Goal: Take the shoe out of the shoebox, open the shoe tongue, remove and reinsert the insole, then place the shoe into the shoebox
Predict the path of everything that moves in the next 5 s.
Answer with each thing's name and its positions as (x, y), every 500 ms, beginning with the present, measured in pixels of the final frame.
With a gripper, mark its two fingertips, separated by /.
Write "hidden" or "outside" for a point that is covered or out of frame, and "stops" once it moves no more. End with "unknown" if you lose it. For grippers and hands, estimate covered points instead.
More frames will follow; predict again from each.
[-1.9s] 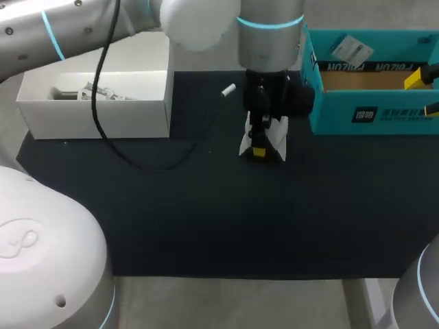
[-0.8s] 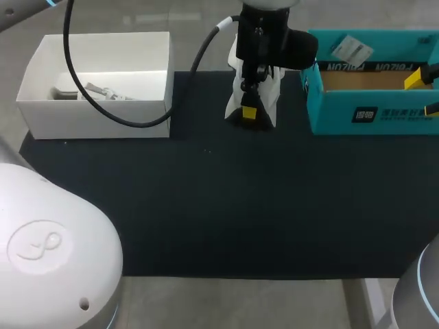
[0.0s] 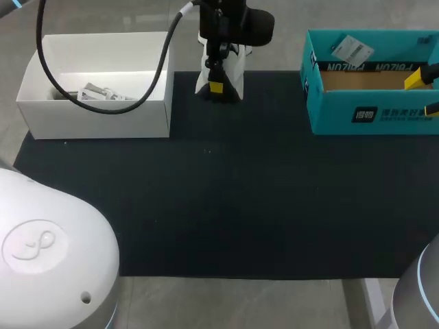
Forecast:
white sneaker with black logo: (224, 58) (179, 41) (140, 30) (103, 22) (77, 15) (68, 12) (70, 8) (78, 9) (89, 15) (96, 26) (101, 28)
robot's left gripper: (218, 87)/(217, 90) (170, 64)/(169, 67) (130, 52)/(129, 55) (87, 41)/(85, 43) (65, 31)/(63, 34) (56, 29)/(55, 31) (58, 24)/(56, 25) (47, 25)/(43, 26) (42, 25)/(37, 26) (38, 28)/(33, 28) (44, 28)/(38, 27)

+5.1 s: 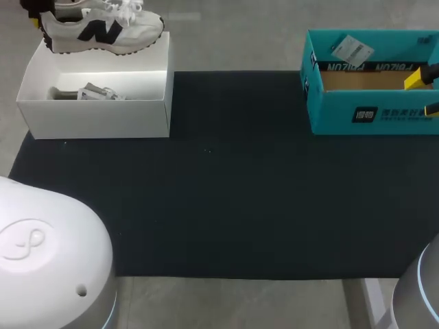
white sneaker with black logo: (102, 28) (95, 32) (97, 43) (100, 55) (102, 65) (105, 76) (106, 82) stops
robot's left gripper: (46, 27)/(40, 26) (42, 27)/(37, 26) (46, 33)/(41, 32) (52, 48)/(48, 47) (55, 57)/(51, 56) (62, 70)/(58, 70) (65, 81)/(58, 80) (76, 66)/(49, 63) (70, 57)/(42, 55) (59, 77)/(29, 74) (60, 92)/(29, 89)

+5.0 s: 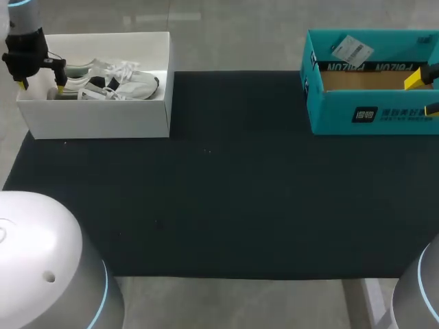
white sneaker with black logo: (100, 105) (100, 105) (100, 105) (100, 104) (100, 104) (97, 95) (88, 72) (76, 45) (67, 24) (81, 31) (119, 56)
robot's left gripper: (60, 92)/(29, 89) (64, 98)/(33, 97) (64, 99)/(34, 98) (64, 104)/(42, 102) (54, 104)/(48, 103) (51, 96)/(48, 96) (41, 71)/(38, 71) (16, 36)/(13, 36) (4, 12)/(1, 12) (6, 10)/(3, 10) (40, 29)/(37, 29)

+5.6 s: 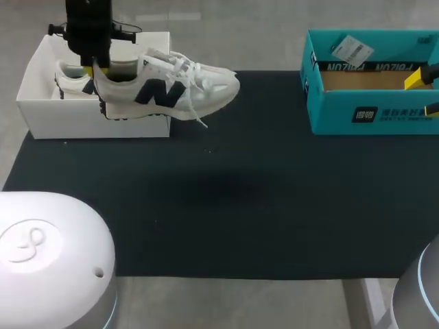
white sneaker with black logo: (166, 87) (213, 133) (245, 164) (262, 169) (270, 178) (269, 191) stops
robot's left gripper: (99, 78)/(96, 78) (149, 119)/(146, 118) (184, 149)/(181, 148) (198, 150)/(195, 149) (210, 159)/(207, 159) (209, 180)/(206, 179) (216, 182)/(213, 182) (217, 186)/(215, 186) (238, 172)/(211, 171) (217, 145)/(182, 157) (212, 136)/(182, 157)

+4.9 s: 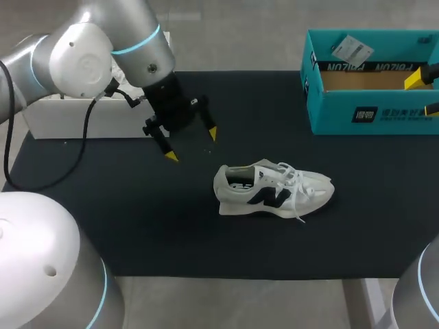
robot's left gripper: (211, 140)/(179, 158) (201, 125)/(177, 153) (193, 124)/(183, 156) (188, 143)/(190, 169) (195, 163)/(192, 186) (209, 172)/(207, 193) (216, 181)/(216, 204) (225, 183)/(226, 207) (229, 182)/(231, 206) stops

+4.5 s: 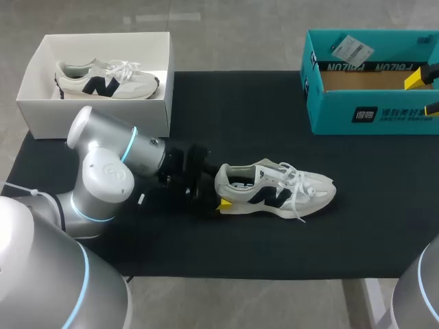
robot's right gripper: (405, 88)/(423, 111) (405, 88)/(423, 111) (379, 99)/(401, 120) (309, 117)/(343, 133) (274, 147)/(311, 160) (253, 165)/(290, 172) (252, 174)/(288, 177) (256, 181)/(291, 181) (264, 180)/(284, 180) (279, 176)/(280, 176) (301, 176)/(302, 176)

